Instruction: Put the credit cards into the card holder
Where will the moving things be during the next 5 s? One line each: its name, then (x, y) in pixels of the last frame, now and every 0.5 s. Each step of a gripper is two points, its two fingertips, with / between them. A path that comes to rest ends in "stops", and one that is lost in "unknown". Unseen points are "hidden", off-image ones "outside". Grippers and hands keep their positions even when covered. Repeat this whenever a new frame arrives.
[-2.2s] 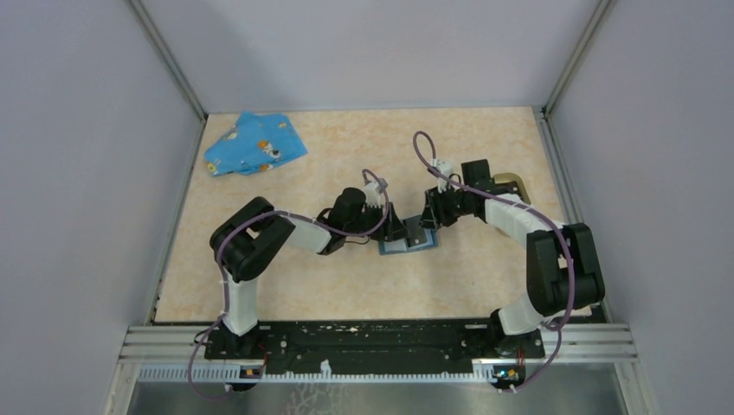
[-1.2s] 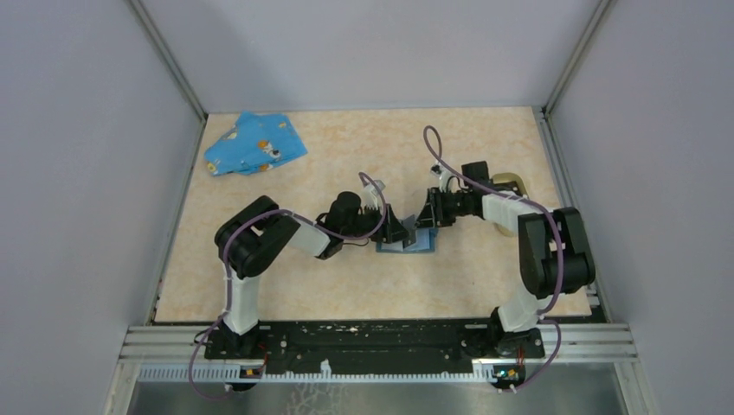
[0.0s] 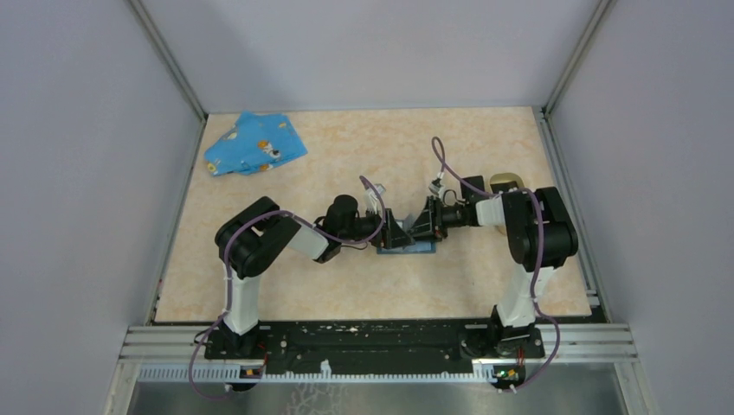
robot's left gripper: (402, 238)/(414, 241) (402, 237)/(414, 241) (401, 239)/(411, 241) (398, 238)/(409, 239) (390, 234)/(399, 234) (391, 233)/(397, 233) (392, 234)/(398, 235) (394, 235)/(399, 235) (392, 233)/(402, 234) (390, 232)/(398, 233) (389, 234)/(394, 234)
robot's right gripper: (405, 235)/(409, 239) (403, 231)/(406, 236) (405, 234)/(407, 237) (416, 232)/(419, 233) (417, 234)/(421, 234) (414, 226)/(421, 223) (399, 261)/(405, 230) (403, 257)/(410, 226) (408, 242)/(418, 216) (412, 234)/(424, 211) (418, 229)/(431, 211)

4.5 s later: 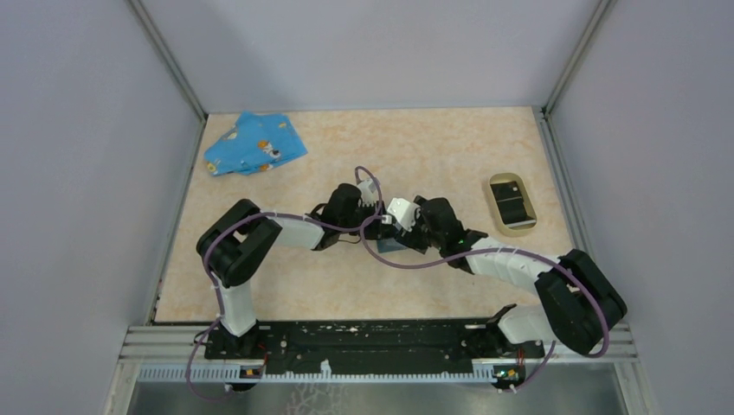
blue card holder: (403, 233) (398, 234) (393, 235) (393, 235) (392, 235) (389, 235) (393, 238) (405, 246) (414, 252) stops
robot's left gripper: (390, 232)/(398, 233) (389, 234)/(394, 234) (377, 237)/(388, 237) (368, 240)/(377, 240) (359, 224)/(375, 232) (377, 217)/(386, 231) (380, 219)/(387, 225) (388, 249)/(393, 249) (387, 261)/(392, 261) (357, 225)/(380, 239) (353, 240)/(374, 257)
robot's right gripper: (412, 233)/(425, 211) (418, 229)/(431, 211) (417, 234)/(429, 222) (414, 236)/(424, 226) (418, 229)/(428, 220) (412, 234)/(420, 231) (403, 213)/(405, 213) (420, 190)/(428, 181) (434, 236)/(442, 228) (486, 204)/(503, 196) (485, 213)/(502, 207)

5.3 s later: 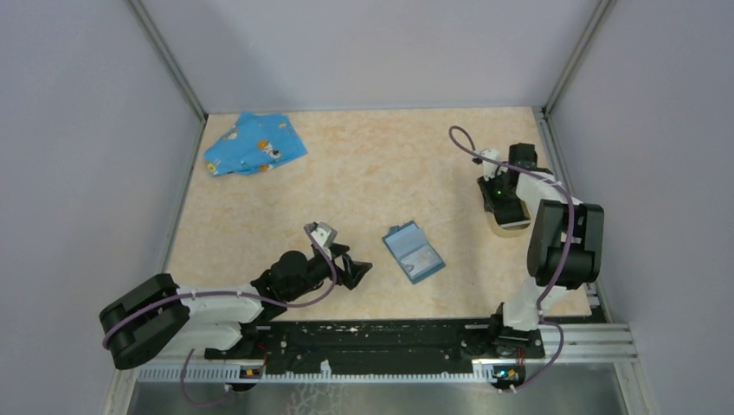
beige oval tray: (507, 205) (482, 210) (465, 213) stops
silver credit card: (515, 224) hidden hidden hidden (492, 217) stops
robot's right gripper: (486, 209)/(488, 207) (461, 220)/(461, 219) (459, 226)/(467, 206) (487, 205)/(504, 206) (482, 207)/(495, 210) (476, 212)/(486, 215) (472, 213)/(483, 217) (474, 213)/(483, 218) (481, 214)/(487, 218) (489, 216)/(493, 219) (494, 219)/(495, 221)

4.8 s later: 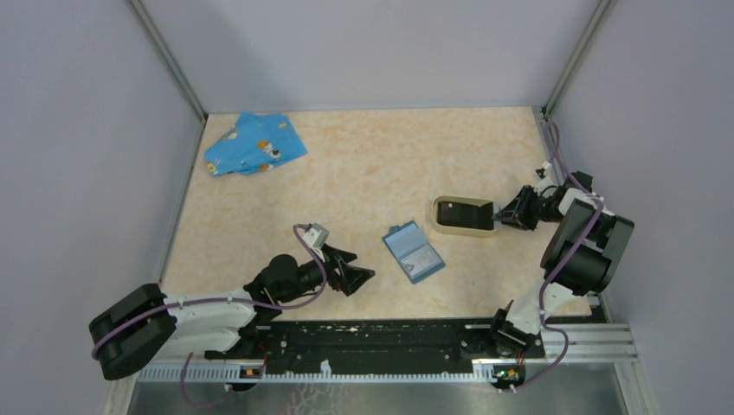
silver credit card: (497, 216) (497, 216) (498, 216) (502, 214) (506, 209) (460, 201) (427, 213) (421, 220) (402, 237) (393, 264) (393, 277)
robot's left gripper: (357, 256)/(374, 271) (357, 256)/(373, 271) (356, 257)/(373, 272) (356, 256)/(372, 271) (358, 257)/(373, 272) (386, 247)/(397, 257) (407, 225)/(417, 230) (417, 222)/(419, 223) (401, 241)/(401, 241) (380, 276)/(380, 276) (390, 281)/(390, 281)
robot's right gripper: (493, 218)/(496, 220) (495, 220)/(497, 221) (499, 220)/(499, 220) (512, 216)/(512, 216) (516, 212)/(516, 212) (473, 204)/(473, 204) (439, 213)/(439, 213) (432, 221)/(432, 221) (432, 229)/(432, 224) (435, 248)/(437, 211) (418, 272)/(413, 245)

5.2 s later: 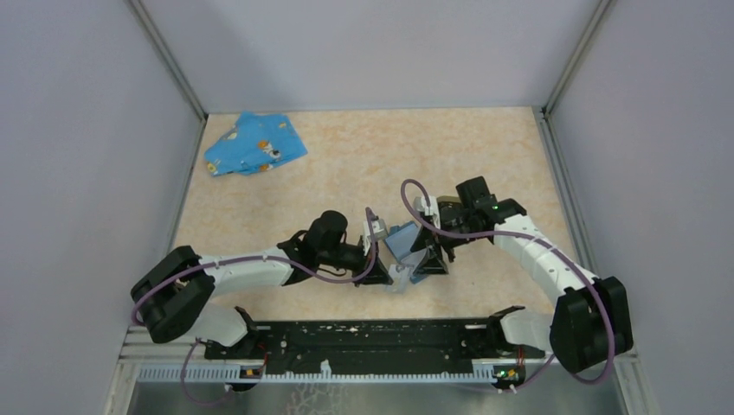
blue card holder: (414, 252) (414, 252) (414, 252) (414, 252) (412, 254) (380, 272) (373, 251) stops
silver credit card: (397, 277) (398, 274) (422, 245) (441, 231) (436, 236) (410, 251) (398, 252) (396, 247) (393, 241) (389, 240) (384, 246)
robot's left gripper: (392, 281)/(392, 281) (395, 278)/(395, 278) (376, 249)/(390, 273) (394, 224)/(408, 243) (404, 246)/(404, 246) (362, 268)/(362, 268) (366, 248)/(366, 248) (354, 244)/(365, 243) (331, 237)/(352, 241) (339, 249)/(357, 256) (347, 254)/(359, 256)
robot's right gripper: (412, 272)/(410, 252) (405, 267)/(405, 266) (430, 237)/(430, 237) (448, 227)/(448, 227) (444, 231)/(444, 231) (419, 244)/(419, 244) (407, 245)/(407, 245) (408, 245)/(408, 245) (410, 242)/(410, 242) (396, 237)/(396, 237) (393, 240)/(393, 240)

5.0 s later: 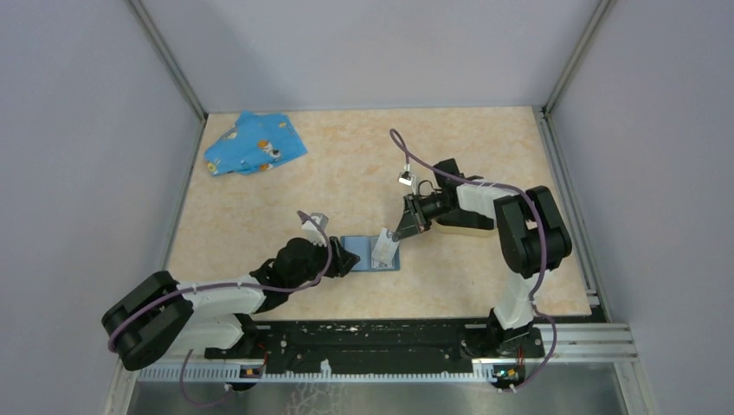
silver credit card: (384, 246) (383, 250) (379, 253) (373, 254) (371, 255) (370, 255) (369, 256) hidden hidden hidden hidden
robot's left gripper: (347, 255)/(358, 257) (351, 259)/(352, 259) (347, 258)/(353, 259) (344, 256)/(353, 258) (343, 255)/(351, 256) (343, 254)/(352, 256) (362, 255)/(369, 257) (377, 256)/(383, 257) (371, 249)/(379, 250) (362, 247)/(373, 249) (350, 243)/(367, 251)
robot's right gripper: (393, 240)/(393, 240) (390, 241)/(390, 241) (386, 248)/(386, 248) (376, 243)/(376, 243) (374, 247)/(374, 247) (370, 246)/(371, 247) (368, 246)/(369, 246) (368, 246)/(369, 246) (366, 246)/(369, 246) (364, 241)/(370, 243) (384, 224)/(388, 219)

